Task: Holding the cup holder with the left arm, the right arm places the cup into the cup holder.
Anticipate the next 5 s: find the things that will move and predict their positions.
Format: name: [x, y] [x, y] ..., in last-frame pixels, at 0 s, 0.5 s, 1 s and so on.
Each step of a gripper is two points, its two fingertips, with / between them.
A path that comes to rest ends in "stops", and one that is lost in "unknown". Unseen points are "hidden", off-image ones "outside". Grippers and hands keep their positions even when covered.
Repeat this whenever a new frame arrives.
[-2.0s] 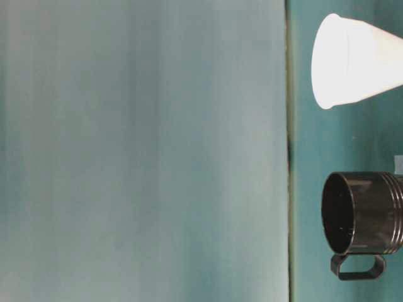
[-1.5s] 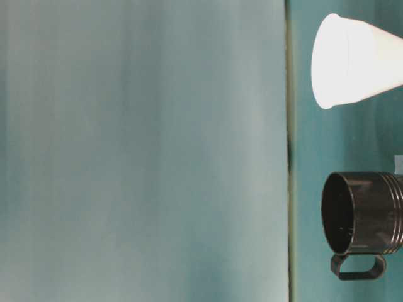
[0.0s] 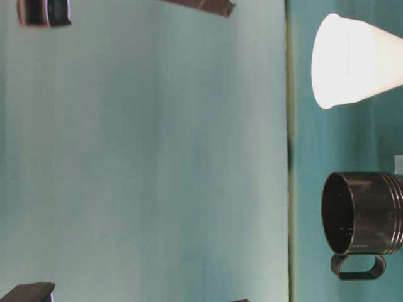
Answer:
robot's left gripper: [231, 301]/outside [260, 297]/[260, 298] [277, 282]/[278, 283] [279, 274]/[279, 275] [284, 262]/[293, 269] [305, 249]/[340, 275] [345, 244]/[388, 269] [342, 235]/[384, 257] [354, 238]/[398, 261] [360, 242]/[392, 258] [369, 246]/[381, 252]
robot's right gripper: [226, 14]/[226, 14] [259, 38]/[259, 38] [254, 53]/[254, 52] [271, 54]/[270, 54] [284, 63]/[270, 58] [308, 63]/[288, 58] [337, 67]/[311, 61] [347, 71]/[320, 63] [354, 71]/[326, 62] [350, 73]/[327, 65] [339, 71]/[339, 71]

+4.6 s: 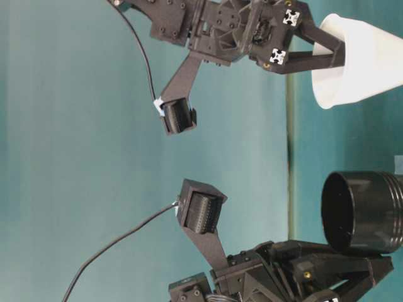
white paper cup: [359, 62] [360, 57] [361, 58] [315, 65] [238, 79] [198, 88] [215, 96] [249, 105] [266, 118] [281, 118] [281, 118]
black cup holder with handle: [366, 216] [366, 215] [359, 208] [348, 200] [333, 172] [326, 147] [323, 135] [323, 133] [324, 132] [327, 131] [327, 131]
robot's left gripper: [366, 245]/[385, 254] [369, 246]/[381, 252] [362, 241]/[373, 247] [347, 232]/[358, 238] [323, 204]/[332, 208] [323, 180]/[332, 183] [318, 168]/[328, 171] stops
robot's right gripper: [346, 71]/[331, 66] [340, 71]/[339, 70] [346, 70]/[345, 69] [297, 75]/[297, 74] [231, 81]/[231, 80] [187, 89]/[187, 88] [202, 96]/[202, 95] [238, 105]/[238, 104] [254, 121]/[254, 121] [265, 121]/[265, 121] [265, 122]/[265, 121]

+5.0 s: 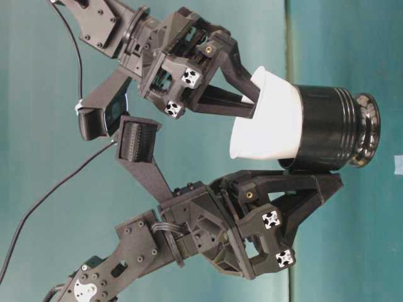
white paper cup: [281, 118] [288, 126] [296, 121] [304, 116] [312, 109] [330, 106] [340, 118] [344, 126] [344, 126] [344, 130] [344, 130]
black cup holder with handle: [327, 131] [327, 130] [335, 129] [343, 127] [352, 119] [373, 118] [381, 124] [383, 128] stops
robot's left gripper: [318, 168]/[328, 171] [318, 168]/[327, 171] [318, 167]/[328, 171] [322, 166]/[332, 169] [328, 160]/[338, 162] [353, 156]/[365, 158] [378, 170]/[391, 172] [377, 168]/[390, 170] [373, 169]/[397, 173] [369, 177]/outside [359, 175]/[402, 185]
robot's right gripper: [265, 122]/[265, 121] [263, 129]/[267, 115] [262, 136]/[268, 109] [260, 112]/[267, 88] [251, 67]/[263, 46] [234, 46]/[252, 27] [239, 43]/[256, 25] [236, 46]/[254, 28] [236, 46]/[255, 28] [237, 46]/[255, 28] [240, 43]/[257, 26]

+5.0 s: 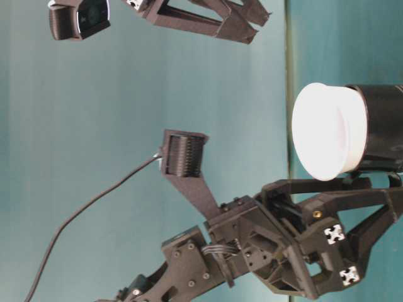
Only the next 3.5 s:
robot's left gripper: [358, 175]/[401, 185] [347, 193]/[388, 207] [329, 201]/[366, 216] [327, 201]/[364, 216] [324, 200]/[360, 213] stops

